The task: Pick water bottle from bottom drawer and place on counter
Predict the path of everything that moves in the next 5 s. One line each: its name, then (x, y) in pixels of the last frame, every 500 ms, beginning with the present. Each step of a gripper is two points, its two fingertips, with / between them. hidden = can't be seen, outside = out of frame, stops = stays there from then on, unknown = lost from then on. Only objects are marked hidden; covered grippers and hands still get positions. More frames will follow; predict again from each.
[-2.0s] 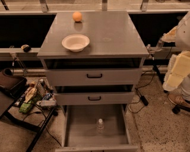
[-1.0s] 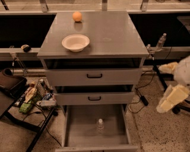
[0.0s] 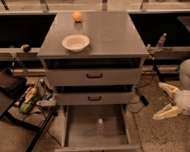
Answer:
robot gripper: (159, 84)/(153, 118) (153, 85)/(149, 119) (149, 87)/(143, 120) (135, 96)/(127, 124) (128, 102)/(118, 126) (124, 106)/(115, 128) (123, 106)/(114, 128) (113, 108)/(105, 129) (107, 109)/(100, 130) (104, 113)/(98, 134) (100, 117)/(96, 132)

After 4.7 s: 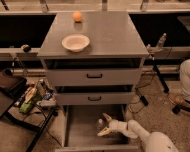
clear plastic water bottle: (100, 126) (100, 126) (103, 125) (111, 122) (127, 116) (143, 106) (150, 96) (155, 85) (164, 60) (164, 39) (163, 18)
robot gripper: (103, 114)/(98, 135) (98, 118)/(95, 130) (100, 118)/(97, 126) (108, 114)/(106, 121) (125, 107)/(123, 115) (141, 96)/(138, 103) (147, 86)/(144, 93) (152, 74)/(149, 81) (162, 49)/(159, 55) (161, 28)/(158, 33) (160, 7)/(157, 11)

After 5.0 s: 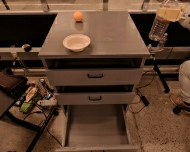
clear plastic water bottle: (163, 18) (150, 20) (141, 23) (136, 26) stops
robot gripper: (160, 7)/(157, 11) (147, 9)/(144, 13) (138, 13)/(134, 17) (133, 16)/(130, 20) (133, 17)/(129, 20) (132, 16)/(129, 20) (132, 16)/(128, 21) (132, 15)/(126, 22) (133, 14)/(126, 25) (150, 17)/(139, 30) (167, 20)/(152, 36)

